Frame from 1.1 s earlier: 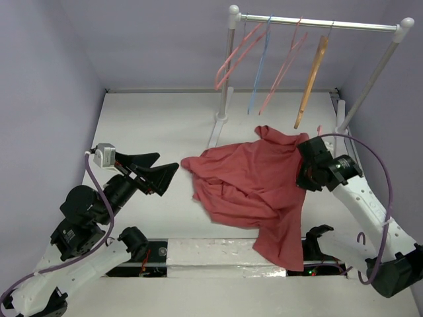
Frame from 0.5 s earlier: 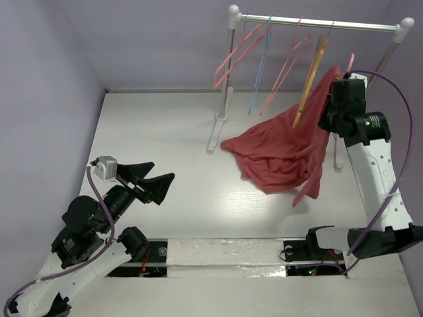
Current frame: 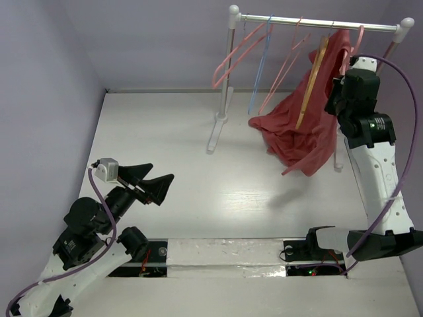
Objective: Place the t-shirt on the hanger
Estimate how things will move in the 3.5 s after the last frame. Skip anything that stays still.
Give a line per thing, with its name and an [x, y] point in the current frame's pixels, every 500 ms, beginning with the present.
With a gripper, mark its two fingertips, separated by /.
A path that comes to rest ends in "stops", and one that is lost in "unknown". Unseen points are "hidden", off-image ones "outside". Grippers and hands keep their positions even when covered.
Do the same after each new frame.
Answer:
red t-shirt: [307, 116] [313, 108] [317, 104] [318, 107] [319, 106] [323, 106] stops
thick pink plastic hanger: [344, 65] [352, 55] [356, 53] [356, 57] [359, 58] stops
robot's left gripper: [155, 163]/[174, 172] [155, 163]/[175, 172] [155, 162]/[175, 171] [155, 162]/[176, 170] [155, 162]/[177, 169] [153, 161]/[175, 166] [151, 157]/[173, 162] unknown
robot's right gripper: [337, 98]/[339, 98] [345, 88]/[347, 89] [346, 82]/[348, 82] [348, 83]/[350, 84] [346, 84]/[348, 85] [345, 82]/[371, 95] [331, 142]/[355, 144] unknown

